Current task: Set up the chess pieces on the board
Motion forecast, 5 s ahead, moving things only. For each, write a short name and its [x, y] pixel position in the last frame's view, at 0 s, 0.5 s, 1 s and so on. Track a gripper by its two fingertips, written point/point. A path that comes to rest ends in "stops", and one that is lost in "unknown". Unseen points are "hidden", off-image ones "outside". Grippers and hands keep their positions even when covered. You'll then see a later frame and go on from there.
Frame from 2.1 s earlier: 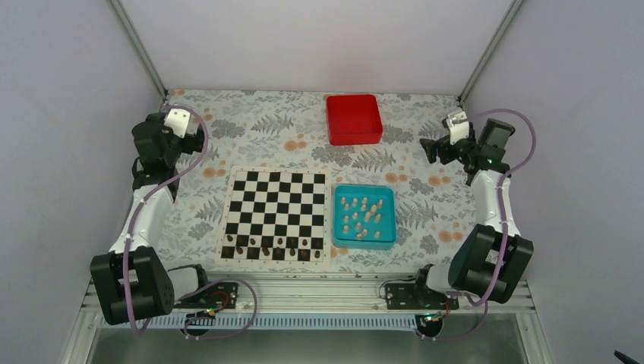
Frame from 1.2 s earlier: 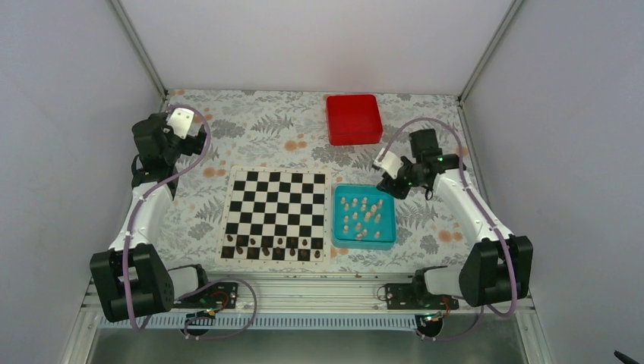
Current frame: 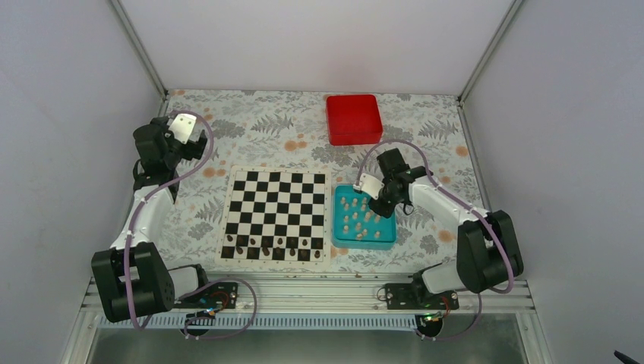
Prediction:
robot's left gripper: [169, 117]/[202, 131] [170, 118]/[203, 132] [170, 119]/[203, 133] [159, 117]/[192, 129] [157, 120]/[189, 132] [158, 125]/[189, 137] stops
robot's right gripper: [372, 208]/[375, 203] [373, 206]/[373, 205] [363, 172]/[363, 170] [290, 154]/[290, 153] [271, 169]/[271, 168] [271, 171]/[271, 170] [271, 174]/[271, 167] [274, 172]/[275, 159] [343, 182]/[348, 169] [366, 211]/[370, 198] [367, 217]/[371, 206]

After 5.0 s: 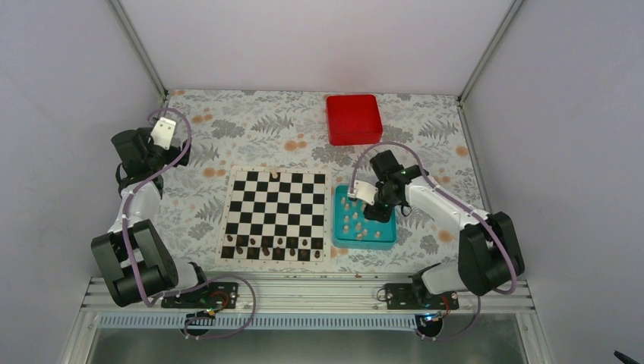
robot's right gripper: [367, 217]/[371, 206] [366, 218]/[369, 210] [367, 214]/[369, 210] [338, 162]/[339, 158] [294, 167]/[294, 164] [288, 173]/[288, 169] [286, 172]/[287, 169] [286, 175]/[286, 171] [287, 179]/[288, 167] [343, 167]/[348, 154] [379, 203]/[385, 191]

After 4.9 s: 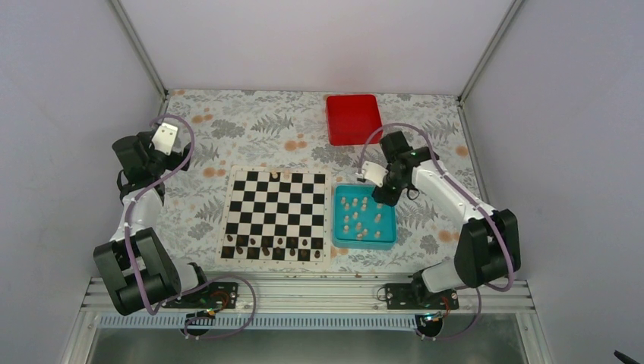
robot's right gripper: [377, 201]/[383, 188] [380, 203]/[386, 191] [379, 206]/[384, 196] [379, 207]/[383, 199] [380, 204]/[382, 200] [351, 170]/[352, 166] [312, 173]/[313, 169] [306, 176]/[307, 172] [308, 178]/[308, 174] [309, 183]/[311, 170] [350, 183]/[355, 168]

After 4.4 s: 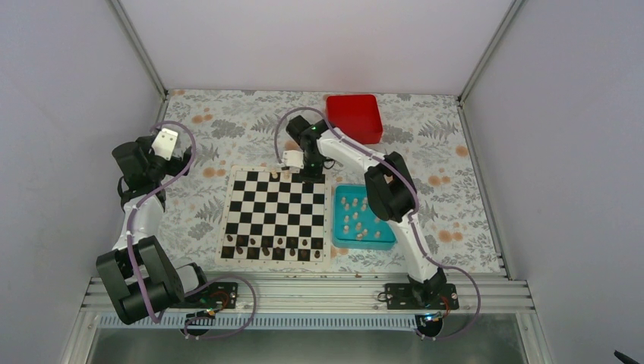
light wooden rook: [354, 202] hidden hidden hidden hidden hidden hidden hidden hidden hidden [319, 177]
robot's right gripper: [309, 183]/[311, 170] [348, 181]/[352, 166] [360, 207]/[364, 195] [353, 202]/[357, 191] [353, 204]/[356, 196] [353, 194]/[354, 190] [333, 161]/[334, 157] [320, 175]/[321, 171] [318, 178]/[319, 174] [318, 181]/[321, 170] [346, 180]/[351, 167]

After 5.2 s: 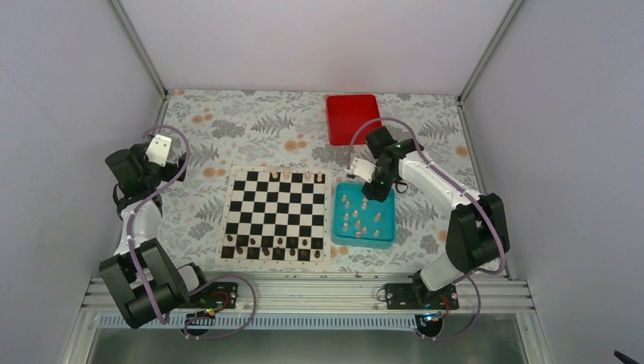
light wooden bishop: [377, 216] [377, 216] hidden hidden hidden hidden hidden hidden [297, 176] stops
robot's right gripper: [368, 198]/[373, 186] [378, 215]/[384, 204] [376, 221]/[381, 212] [378, 216]/[379, 213] [357, 170]/[358, 167] [311, 161]/[311, 158] [301, 172]/[301, 168] [299, 177]/[300, 173] [297, 175]/[298, 172] [297, 178]/[299, 169] [307, 165]/[310, 152]

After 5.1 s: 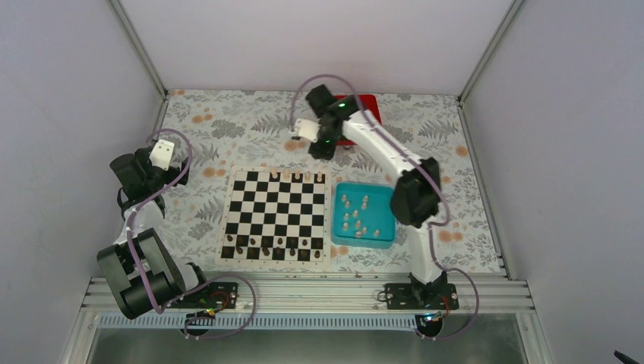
robot's right gripper: [317, 157]/[321, 144] [361, 198]/[366, 185] [361, 222]/[365, 209] [355, 225]/[358, 216] [357, 226]/[358, 220] [353, 196]/[354, 192] [283, 151]/[284, 148] [258, 179]/[258, 175] [258, 177]/[258, 174] [263, 175]/[263, 171] [264, 173]/[264, 170]

